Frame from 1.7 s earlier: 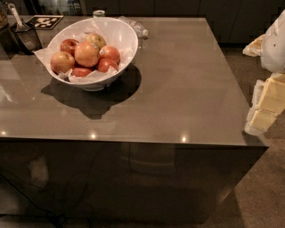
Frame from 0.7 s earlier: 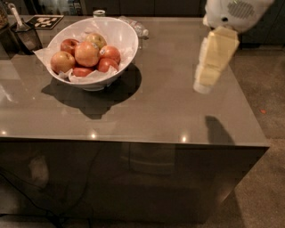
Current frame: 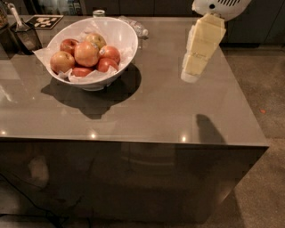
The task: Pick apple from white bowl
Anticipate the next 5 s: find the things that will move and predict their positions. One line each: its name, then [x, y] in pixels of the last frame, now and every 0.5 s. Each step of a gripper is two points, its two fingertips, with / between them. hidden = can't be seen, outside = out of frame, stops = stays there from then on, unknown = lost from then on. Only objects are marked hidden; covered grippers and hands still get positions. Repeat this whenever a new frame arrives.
robot gripper with yellow fingers: [188, 80]/[195, 11] [159, 64]/[169, 3] [140, 57]/[151, 2] [126, 55]/[138, 2] [112, 49]/[123, 2] [100, 54]/[111, 11] [92, 59]/[103, 21] [90, 63]/[99, 30] [88, 66]/[97, 35] [88, 65]/[94, 40] [88, 64]/[93, 42]

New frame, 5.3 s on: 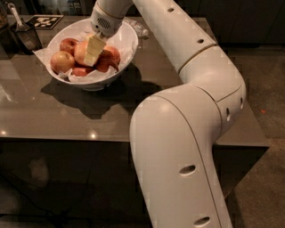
robot gripper with yellow fingers: [88, 64]/[92, 43] [86, 58]/[91, 41] [85, 52]/[90, 40] [86, 47]/[89, 38] [86, 41]/[89, 37] [83, 47]/[91, 29] [81, 53]/[93, 21] [80, 57]/[92, 22] [79, 60]/[92, 26] [79, 63]/[92, 30] [78, 66]/[91, 35]

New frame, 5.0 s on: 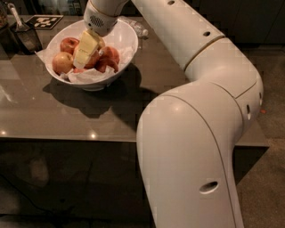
robot gripper with yellow fingers: [78, 66]/[91, 35] [81, 65]/[89, 41] [84, 61]/[89, 44] [84, 61]/[89, 44] [84, 61]/[89, 44] [83, 62]/[89, 43] [81, 66]/[90, 40] [79, 67]/[90, 37] [77, 70]/[89, 37] [80, 68]/[88, 42] [82, 65]/[88, 45]

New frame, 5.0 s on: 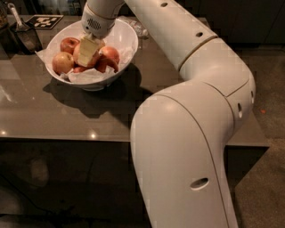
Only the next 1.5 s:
large red-yellow apple: [86, 55] [85, 53] [81, 43] [75, 30]
robot gripper with yellow fingers: [82, 65]/[88, 45] [81, 62]/[87, 43] [76, 52]/[83, 33] [70, 39]/[77, 20]

